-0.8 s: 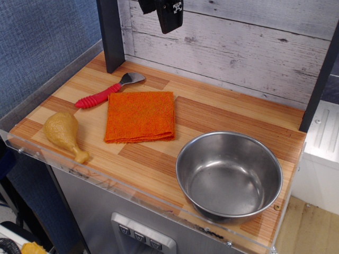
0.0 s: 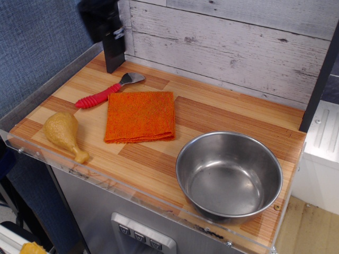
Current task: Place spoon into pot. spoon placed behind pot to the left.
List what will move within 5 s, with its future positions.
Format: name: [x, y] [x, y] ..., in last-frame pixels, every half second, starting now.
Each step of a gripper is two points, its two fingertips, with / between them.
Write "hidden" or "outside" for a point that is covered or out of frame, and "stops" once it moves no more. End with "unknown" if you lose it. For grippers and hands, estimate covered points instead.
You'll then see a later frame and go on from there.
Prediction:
red-handled spoon: [110, 91] [110, 91] [110, 91] [110, 91] [110, 91] [111, 91] [110, 91] [110, 90] [97, 78] [101, 53] [133, 30]
black robot gripper: [96, 40]/[115, 55] [71, 65]/[92, 78] [59, 96]/[85, 104] [62, 101]/[89, 110] [64, 95]/[90, 103] [71, 97]/[97, 105] [79, 101]/[103, 110] [85, 103]/[100, 110] [72, 90]/[86, 96] [75, 65]/[89, 72] [105, 44]/[120, 51]

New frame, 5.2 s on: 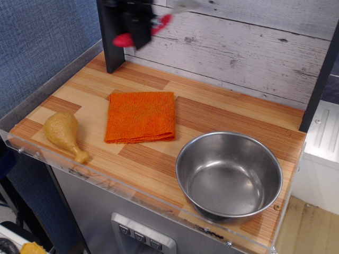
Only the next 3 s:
red-handled spoon: [155, 25] [202, 64] [222, 108] [226, 131] [231, 131] stops
steel pot: [229, 177] [229, 177] [229, 177] [240, 176] [244, 180] [244, 182] [243, 183]
black robot gripper: [127, 40]/[141, 48] [169, 77]/[183, 86] [188, 116]/[201, 128] [193, 135]/[207, 147] [199, 137]/[213, 149] [192, 130]/[214, 150] [189, 126]/[213, 149]

